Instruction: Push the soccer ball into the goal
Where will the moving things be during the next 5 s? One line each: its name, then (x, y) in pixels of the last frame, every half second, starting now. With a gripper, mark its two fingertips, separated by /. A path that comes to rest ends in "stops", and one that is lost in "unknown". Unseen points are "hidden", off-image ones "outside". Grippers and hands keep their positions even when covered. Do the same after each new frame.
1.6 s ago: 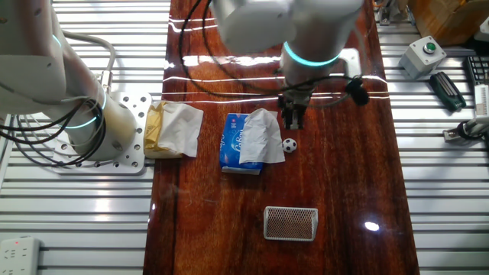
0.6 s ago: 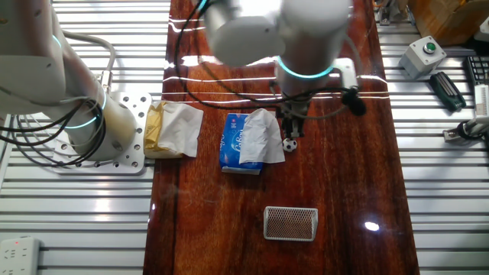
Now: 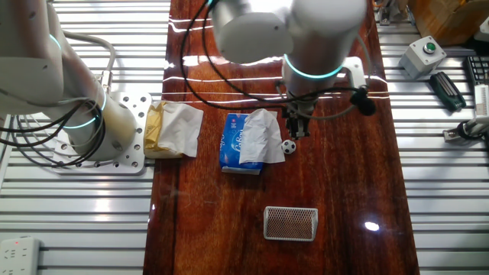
gripper: (293, 130)/(294, 137) (294, 132)/(294, 134) (293, 133)/(293, 133) (292, 134)/(292, 134) (291, 134)/(291, 134) (291, 134)/(291, 134) (291, 134)/(291, 134) (291, 134)/(291, 134) (291, 134)/(291, 134) (290, 137)/(290, 137) (289, 141)/(289, 141)

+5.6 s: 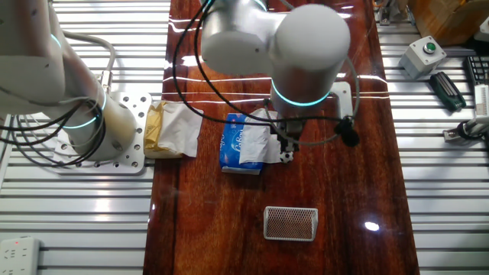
small soccer ball: (286, 156) (289, 171) (292, 185) (297, 192) (307, 194) (315, 194) (324, 196) stops
gripper: (287, 141)/(287, 147) (286, 138)/(289, 158) (286, 132)/(291, 168) (294, 135)/(299, 171) (296, 138)/(301, 174) (308, 143)/(312, 173) (314, 159)/(317, 168) (321, 176)/(321, 176) (331, 180)/(331, 180) (336, 184)/(336, 184) (338, 188)/(338, 188)

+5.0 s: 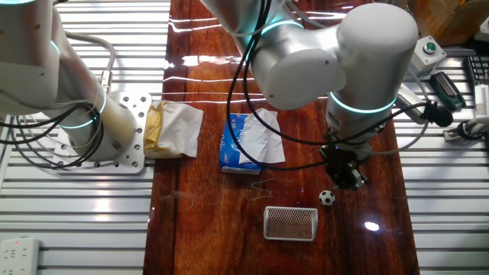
small soccer ball: (327, 198) (327, 198) (326, 198) (320, 199) (310, 194) (303, 192) (298, 192) (292, 191) stops
gripper: (338, 188)/(338, 188) (340, 189)/(340, 189) (338, 191)/(338, 191) (330, 192)/(330, 192) (326, 193)/(326, 193) (321, 193)/(321, 193) (314, 192)/(314, 192) (308, 190)/(308, 190) (309, 188)/(309, 188) (310, 186)/(310, 186) (307, 183)/(307, 183)

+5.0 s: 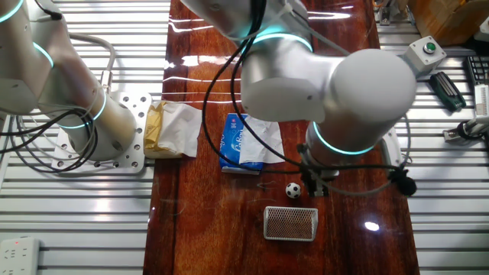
small soccer ball: (293, 190) (293, 190) (293, 190) (293, 190) (295, 193) (297, 196) (308, 201) (313, 202) (311, 198) (311, 193) (311, 194)
gripper: (307, 183)/(307, 183) (305, 177)/(305, 177) (300, 176)/(300, 178) (300, 174)/(301, 182) (296, 174)/(297, 181) (295, 174)/(297, 185) (292, 165)/(297, 194) (294, 162)/(300, 200) (309, 159)/(318, 199) (317, 162)/(325, 198) (319, 175)/(323, 192)

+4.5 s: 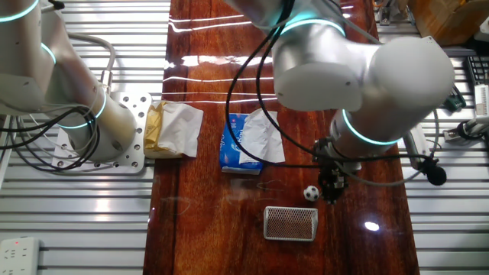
small soccer ball: (311, 193) (311, 194) (310, 195) (309, 196) (305, 199) (306, 201) (311, 198) (318, 195) (324, 195) (328, 195) (330, 195)
gripper: (316, 161)/(325, 198) (318, 174)/(323, 192) (321, 184)/(321, 186) (320, 191)/(320, 191) (316, 192)/(316, 192) (310, 193)/(310, 193) (305, 192)/(305, 192) (304, 192)/(304, 192) (305, 189)/(305, 189) stops

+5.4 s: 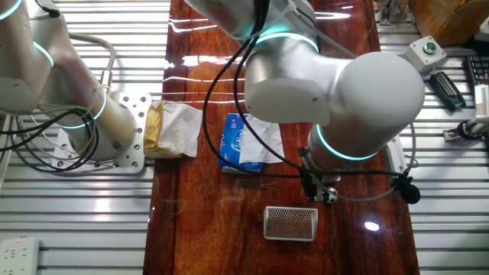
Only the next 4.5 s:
small soccer ball: (329, 196) (329, 196) (329, 196) (329, 196) (329, 196) (329, 196) (328, 196) (326, 197) (319, 197) (302, 191)
gripper: (307, 187)/(307, 187) (321, 194)/(321, 194) (342, 197)/(342, 197) (357, 196)/(357, 196) (364, 193)/(364, 193) (357, 192)/(357, 192) (349, 192)/(349, 192) (340, 192)/(340, 192) (329, 193)/(329, 193) (318, 191)/(318, 191)

